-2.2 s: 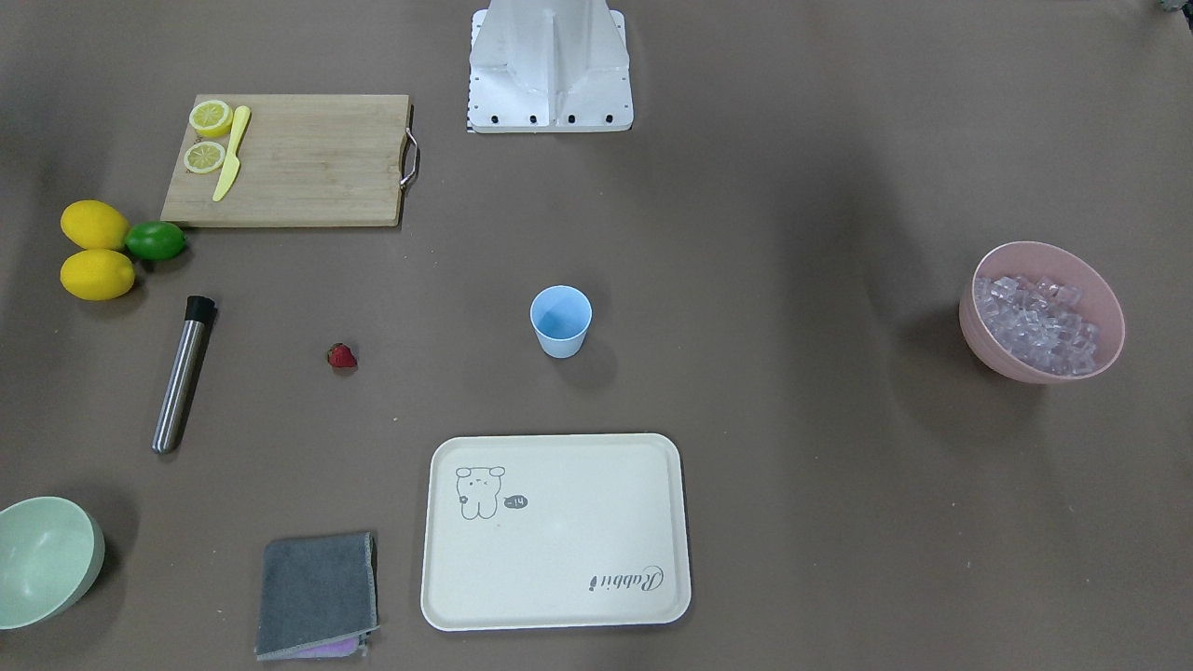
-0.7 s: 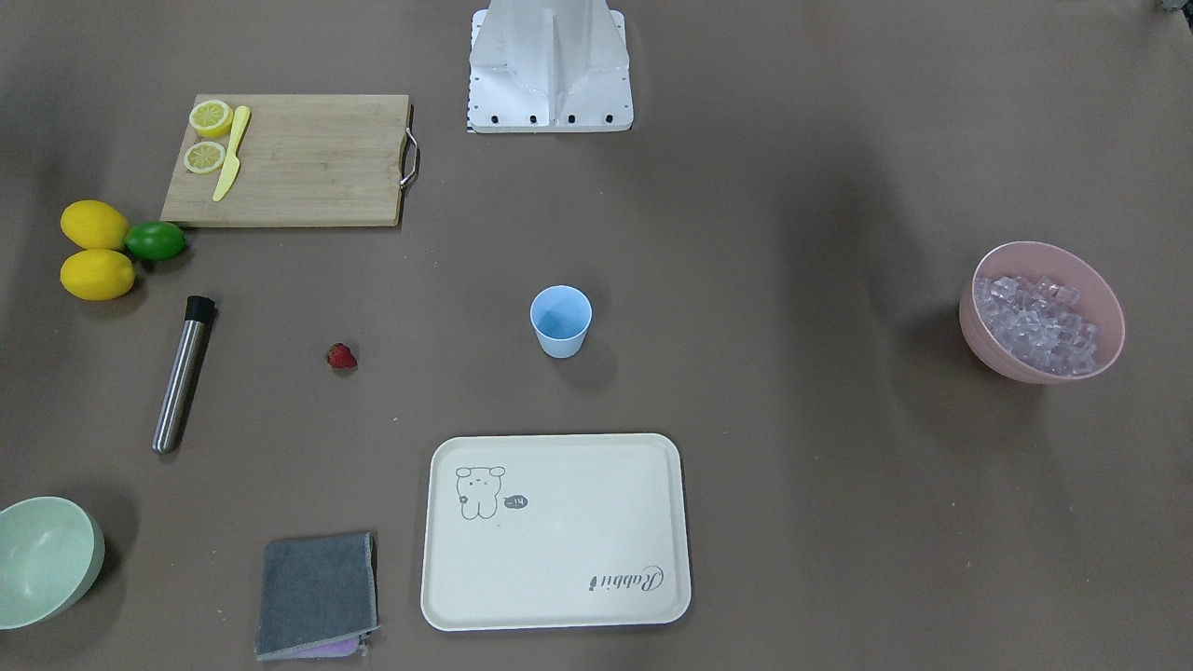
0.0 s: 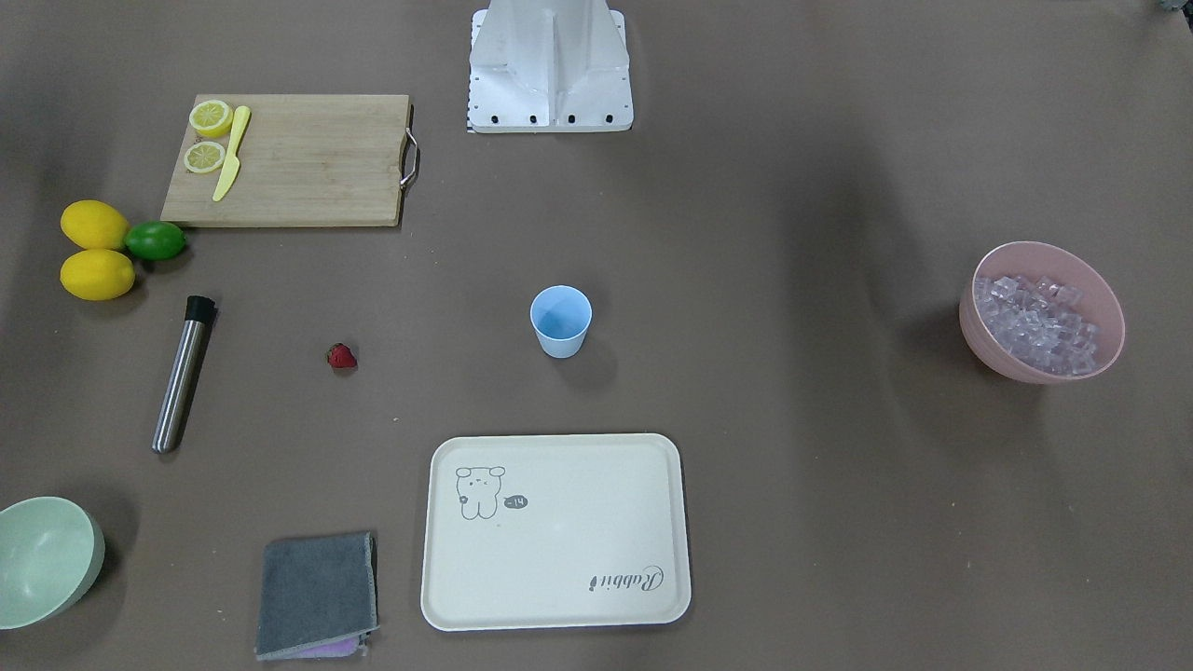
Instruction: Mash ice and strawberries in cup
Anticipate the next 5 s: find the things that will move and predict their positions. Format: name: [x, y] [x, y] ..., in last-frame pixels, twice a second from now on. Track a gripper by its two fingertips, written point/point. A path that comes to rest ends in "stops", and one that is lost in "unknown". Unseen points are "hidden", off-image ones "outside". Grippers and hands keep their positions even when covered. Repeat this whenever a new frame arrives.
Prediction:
robot's left gripper: outside outside outside outside outside/[1175, 252] [1161, 269]/[1105, 274] [1093, 272]/[1045, 280] [1066, 280]/[1025, 287] [1037, 281]/[1003, 287] [1026, 283]/[998, 287] [1022, 288]/[998, 292]

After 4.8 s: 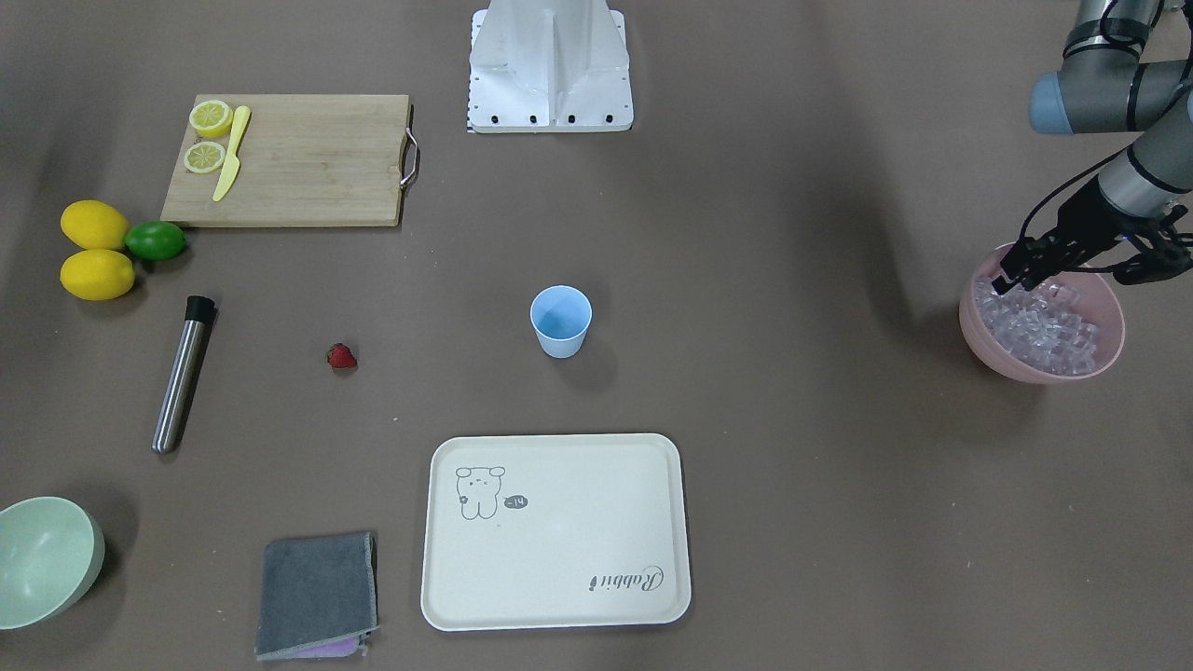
clear ice cube: [1005, 289] [994, 278] [983, 267] [931, 261] [768, 270] [646, 284] [597, 308] [557, 329] stops
robot's left gripper: [1023, 286]/[997, 289] [1016, 290]/[1000, 292] [1010, 278]/[996, 278] [973, 267]/[957, 265] [812, 274]/[795, 271] [633, 288]/[614, 286] [574, 305]/[555, 302] [589, 310]/[537, 303] [724, 339]/[662, 342] [920, 329]/[869, 347] [1025, 283]/[983, 307]

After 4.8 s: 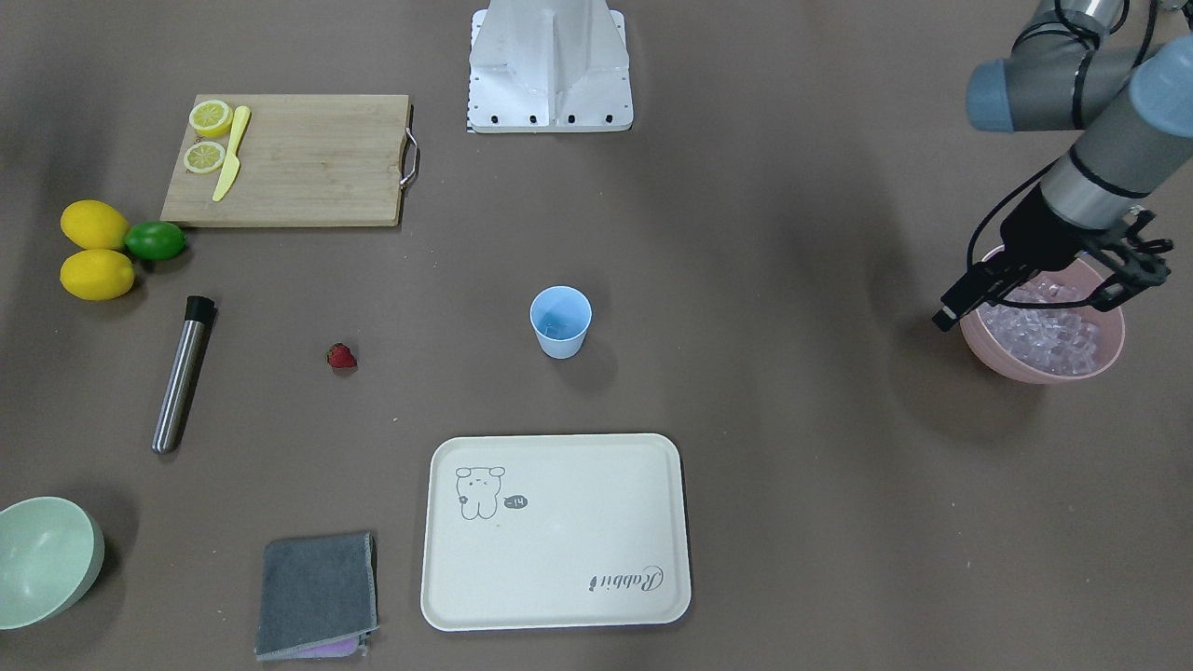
clear ice cube: [994, 308] [994, 308] [994, 308] [994, 308] [994, 308] [994, 308] [994, 308] [999, 300] [1007, 289] [1015, 279] [921, 274]
robot's left gripper: [985, 304]/[940, 326] [1057, 261]/[1018, 288] [1074, 257]/[1048, 290] [1050, 267]/[1031, 304] [1026, 271]/[1010, 307] [1006, 273]/[990, 309] [996, 275]/[981, 309] [983, 281]/[973, 303] [979, 281]/[974, 291] [1010, 269]/[1005, 279] [927, 272]/[919, 279]

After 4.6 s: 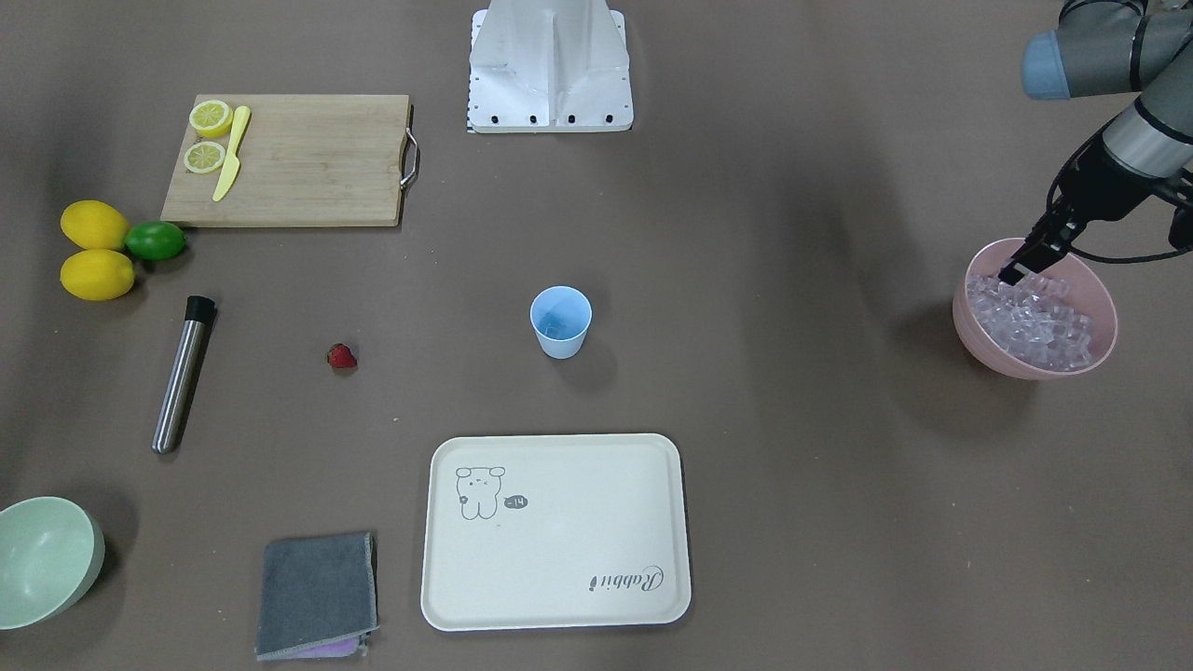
clear ice cube: [1018, 276] [883, 274] [747, 272] [634, 272] [587, 281] [575, 298] [564, 322] stops
robot's left gripper: [1002, 269]/[996, 278] [880, 270]/[871, 276] [719, 264]/[705, 270] [635, 276]/[619, 280] [592, 284]/[575, 288] [581, 304]/[565, 308] [609, 298]/[553, 309] [742, 316]/[674, 310] [927, 327]/[855, 306] [1079, 304]/[1005, 288] [1105, 299]/[1042, 305]

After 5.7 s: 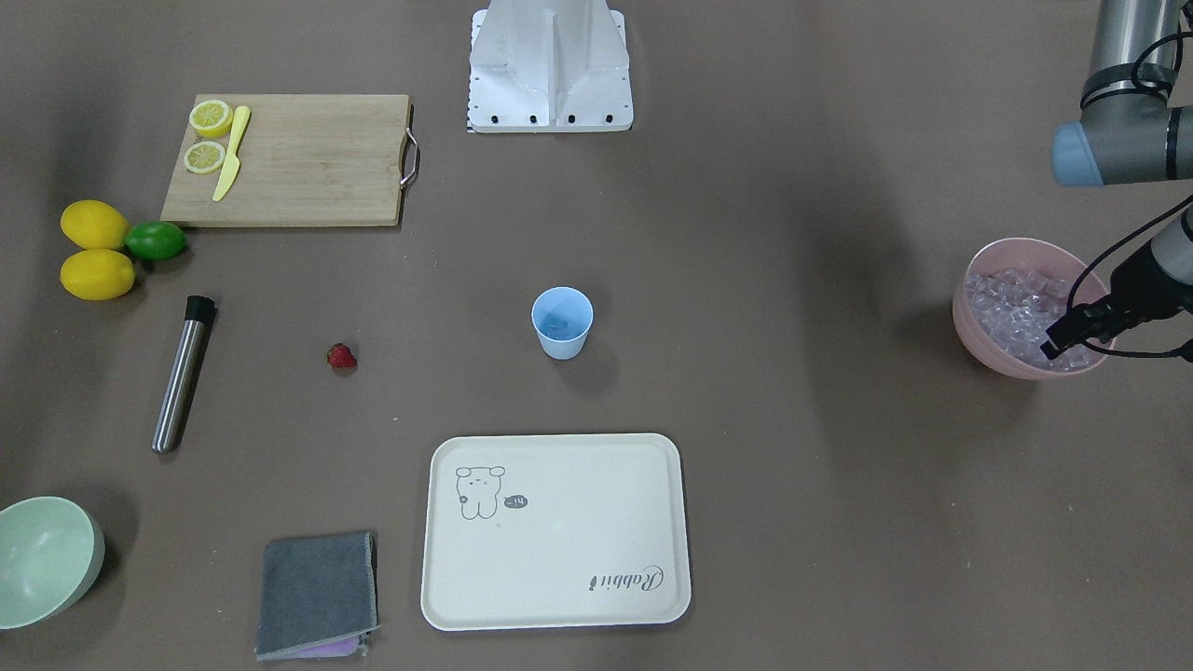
clear ice cube: [1062, 352] [1062, 352] [1062, 352] [1008, 347] [908, 338] [808, 329] [709, 318] [623, 310] [604, 315] [586, 319] [570, 322]
robot's left gripper: [1098, 338]/[1048, 352] [1097, 337]/[1051, 351] [1083, 343]/[1059, 351] [1091, 345]/[1077, 350] [1077, 325]/[1064, 328] [876, 318]/[862, 319] [677, 304]/[660, 304] [594, 295]/[577, 296] [574, 285]/[549, 287] [634, 278]/[570, 283] [766, 266]/[699, 263]
robot's right gripper: outside outside outside outside outside outside outside outside [98, 202]/[36, 252] [259, 235]/[195, 279] [345, 279]/[282, 312]

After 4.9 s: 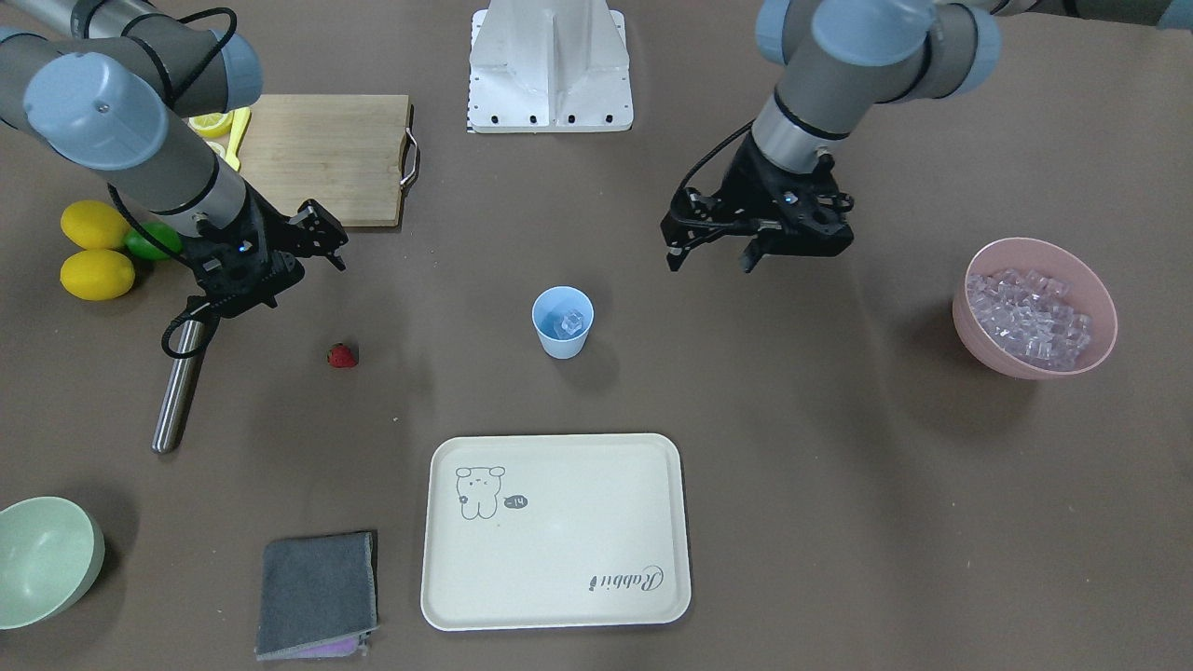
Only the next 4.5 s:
red strawberry: [341, 356] [341, 356] [352, 356] [365, 356] [386, 355] [448, 344] [525, 312] [565, 301] [560, 315] [555, 330]
robot's left gripper: [738, 270]/[672, 269] [876, 239]/[807, 231] [895, 233]/[827, 224] [898, 235]/[830, 228] [987, 246]/[914, 234] [1159, 248]/[1079, 235] outside/[1121, 234] outside/[1123, 233] outside/[1124, 235] outside/[1183, 228]
robot's right gripper: [338, 270]/[274, 305] [358, 323]/[302, 351] [364, 347]/[319, 369] [355, 358]/[331, 369] [404, 358]/[382, 369] [516, 325]/[493, 335] [575, 298]/[553, 307] [579, 304]/[557, 313] [587, 299]/[525, 319] [454, 335]/[380, 355]

